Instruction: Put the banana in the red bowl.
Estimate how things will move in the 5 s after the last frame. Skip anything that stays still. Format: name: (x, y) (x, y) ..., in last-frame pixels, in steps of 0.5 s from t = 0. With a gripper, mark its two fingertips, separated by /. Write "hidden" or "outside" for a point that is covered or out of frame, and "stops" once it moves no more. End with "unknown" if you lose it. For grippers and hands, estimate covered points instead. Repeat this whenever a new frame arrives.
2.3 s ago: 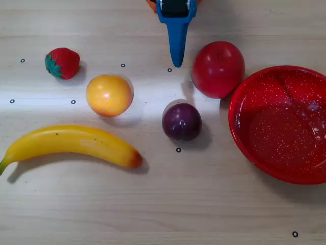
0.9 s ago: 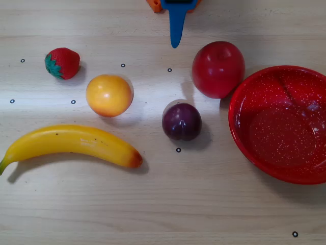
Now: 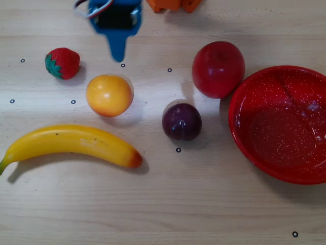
yellow banana: (71, 142) (71, 142) (71, 142) (71, 142) (71, 142) (71, 141) (71, 136) (67, 130) (58, 124) (106, 102) (192, 70)
blue robot gripper: (119, 61)/(122, 54) (100, 99)/(105, 73) (82, 137)/(88, 91) (69, 168)/(75, 108) (71, 170)/(75, 112) (72, 170)/(74, 115) (73, 158)/(74, 116) (70, 150)/(72, 115) (62, 146)/(67, 112) (110, 126)/(110, 94) (197, 95)/(185, 67)

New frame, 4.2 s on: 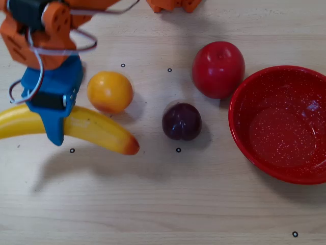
yellow banana: (54, 121) (140, 89) (226, 57) (297, 43) (298, 91) (292, 111) (289, 110) stops
blue robot gripper: (58, 145)/(65, 110) (145, 114)/(140, 83) (231, 83)/(214, 56) (303, 68)/(275, 42) (311, 98)/(284, 72) (300, 93)/(284, 81) (256, 76)/(252, 73) (198, 59)/(197, 56) (180, 53)/(179, 50) (179, 64)/(178, 60) (178, 67)/(177, 63)

